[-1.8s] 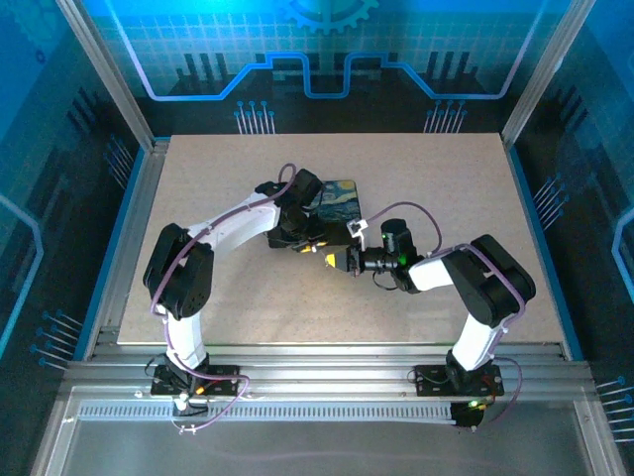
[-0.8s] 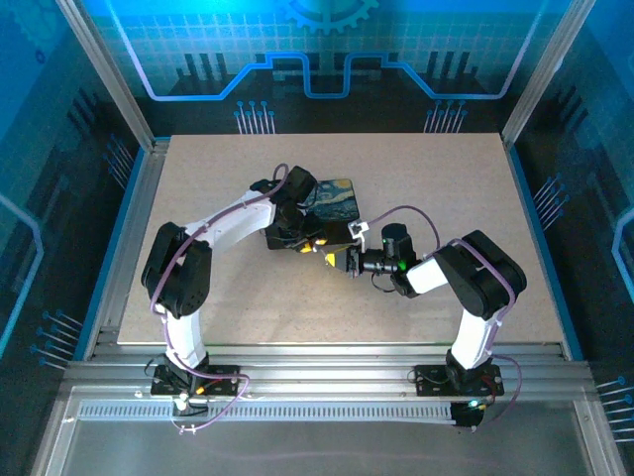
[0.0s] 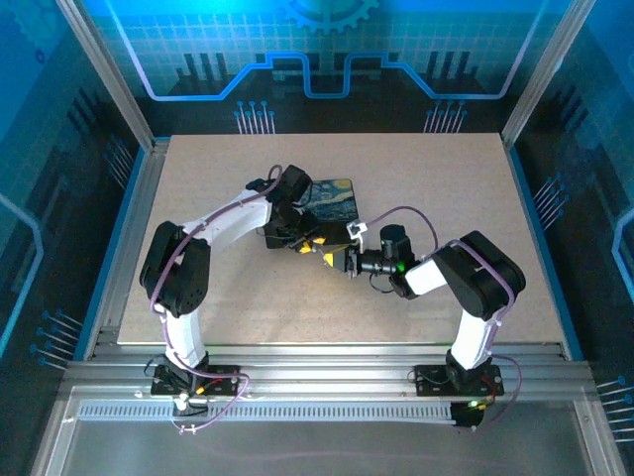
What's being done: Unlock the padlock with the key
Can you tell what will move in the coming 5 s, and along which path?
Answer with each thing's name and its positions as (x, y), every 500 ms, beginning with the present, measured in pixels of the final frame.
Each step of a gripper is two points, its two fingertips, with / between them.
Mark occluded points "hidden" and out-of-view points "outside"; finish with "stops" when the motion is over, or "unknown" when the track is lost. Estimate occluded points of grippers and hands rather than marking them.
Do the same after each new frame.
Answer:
Starry Night tin box: (311, 212) (310, 211) (310, 211) (309, 211) (309, 210) (307, 209) (306, 208) (304, 210) (302, 209) (298, 209) (293, 210)
small black padlock: (310, 243) (309, 241) (309, 239) (308, 237) (308, 235) (307, 232) (307, 231) (304, 232) (302, 230) (300, 230) (297, 231)
silver keys on ring: (322, 255) (321, 253) (321, 251) (321, 248) (320, 246) (319, 243) (318, 241) (316, 242) (314, 239) (311, 239) (309, 240)
robot's left gripper: (312, 247)/(319, 243) (312, 244)/(319, 239) (312, 242)/(319, 236) (312, 241)/(319, 236) (311, 240)/(318, 234) (310, 237)/(317, 231) (310, 234)/(316, 228) (306, 237)/(313, 231) (307, 235)/(314, 229) (301, 234)/(307, 227) (298, 234)/(304, 227)
robot's right gripper: (327, 256)/(327, 255) (327, 256)/(327, 256) (327, 253)/(327, 252) (328, 249)/(328, 248) (327, 248)/(327, 247) (324, 243)/(324, 243) (322, 241)/(322, 241) (320, 239)/(320, 239) (317, 233)/(317, 233) (315, 229)/(318, 227) (330, 234)/(335, 227)

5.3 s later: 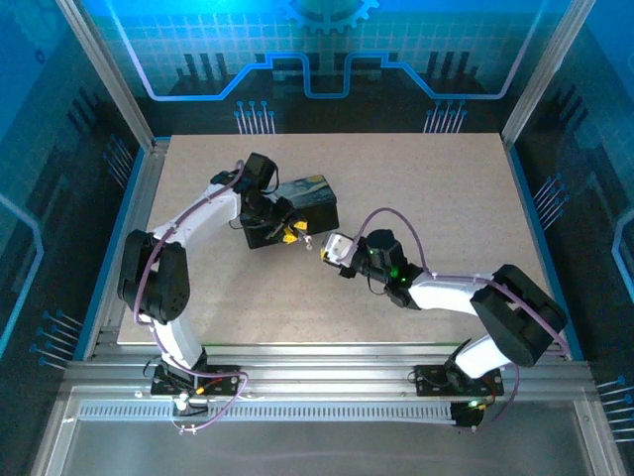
small black padlock: (295, 231) (295, 231) (295, 231) (296, 230) (297, 231) (299, 232) (299, 233) (300, 233) (305, 237) (309, 234) (320, 226)
silver keys on ring: (307, 241) (306, 241) (307, 241) (308, 240) (309, 239) (311, 238) (313, 240) (316, 249) (319, 251) (320, 249) (324, 245)
robot's left gripper: (297, 236)/(303, 229) (297, 237)/(303, 230) (297, 236)/(304, 230) (298, 235)/(305, 228) (302, 234)/(309, 227) (306, 230)/(311, 224) (304, 234)/(305, 233) (287, 221)/(296, 214) (262, 212)/(275, 205) (253, 210)/(265, 204) (260, 219)/(270, 214)
robot's right gripper: (323, 249)/(328, 239) (315, 250)/(318, 240) (308, 244)/(311, 235) (308, 238)/(310, 233) (313, 237)/(315, 233) (316, 233)/(317, 232) (316, 233)/(316, 233) (321, 251)/(328, 250) (305, 242)/(315, 236) (310, 248)/(316, 244) (323, 243)/(325, 243)

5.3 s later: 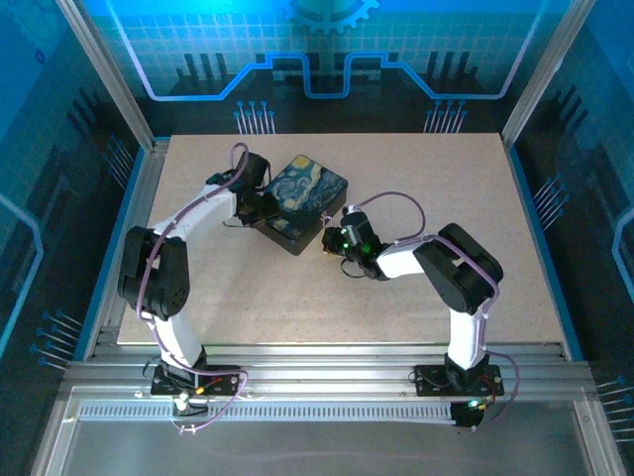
Starry Night tin box: (299, 204) (293, 191) (293, 192) (293, 192) (292, 192) (289, 193) (286, 194) stops
small black padlock: (326, 221) (324, 206) (324, 207) (324, 208) (324, 209) (321, 210) (317, 211) (314, 211) stops
silver keys on ring: (327, 243) (324, 226) (323, 225) (323, 225) (322, 224) (319, 225) (315, 227) (312, 228) stops
robot's left gripper: (266, 220)/(276, 217) (270, 219)/(280, 216) (264, 230)/(274, 227) (268, 207)/(278, 203) (265, 191)/(278, 188) (257, 190)/(275, 187) (236, 190)/(254, 185) (236, 184)/(257, 180) stops
robot's right gripper: (326, 233)/(328, 234) (323, 211)/(325, 212) (331, 212)/(337, 214) (331, 213)/(341, 214) (323, 214)/(335, 211) (306, 216)/(315, 209) (282, 243)/(289, 232) (321, 227)/(331, 213) (315, 228)/(323, 212) (310, 231)/(316, 217) (316, 229)/(320, 221)

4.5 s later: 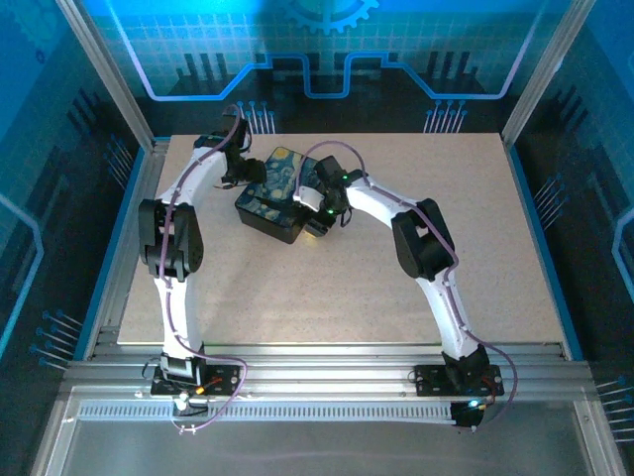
small black padlock: (311, 212) (313, 214) (324, 212) (327, 213) (326, 213) (324, 212) (321, 214) (316, 218) (308, 224) (308, 224) (312, 221)
silver keys on ring: (309, 230) (310, 231) (323, 225) (325, 228) (328, 230) (326, 230) (319, 230) (311, 233) (305, 237) (305, 237) (310, 235)
robot's left gripper: (238, 183)/(259, 180) (240, 182)/(260, 179) (250, 189)/(269, 188) (252, 190)/(271, 190) (251, 189)/(271, 189) (251, 189)/(270, 189) (251, 189)/(270, 189) (250, 189)/(269, 188) (246, 187)/(264, 186) stops
robot's right gripper: (310, 231)/(316, 217) (315, 229)/(320, 221) (322, 222)/(328, 217) (324, 200)/(332, 195) (329, 202)/(340, 200) (322, 211)/(335, 211) (317, 212)/(329, 211) (313, 223)/(321, 220) (313, 228)/(315, 228) (314, 226)/(314, 226) (319, 221)/(320, 221)

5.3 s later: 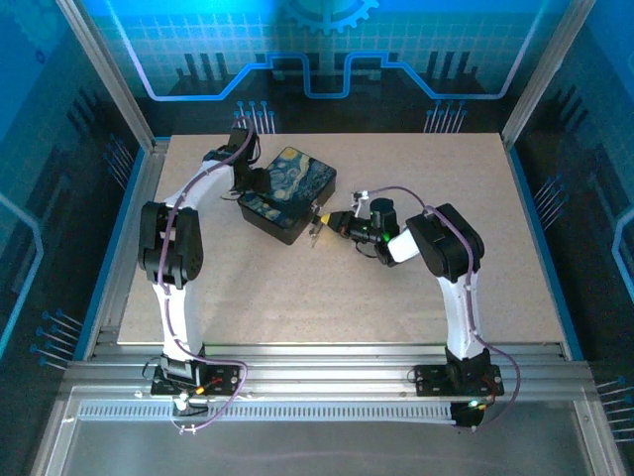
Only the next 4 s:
small black padlock: (316, 218) (322, 210) (324, 203) (326, 197) (336, 201) (354, 215) (365, 220) stops
silver keys on ring: (314, 234) (318, 231) (319, 223) (322, 215) (331, 216) (348, 229) (355, 231) stops
robot's left gripper: (245, 189)/(263, 187) (246, 189)/(264, 187) (246, 189)/(264, 188) (247, 189)/(264, 187) (246, 189)/(265, 187) (245, 188)/(267, 185) (206, 213)/(240, 210) (206, 232)/(239, 230) (204, 224)/(237, 222)
robot's right gripper: (324, 218)/(325, 219) (329, 210)/(330, 210) (329, 207)/(329, 207) (333, 195)/(333, 196) (338, 198)/(339, 198) (361, 216)/(373, 221) (396, 219)/(430, 215) (413, 227)/(445, 224) (408, 224)/(440, 219)

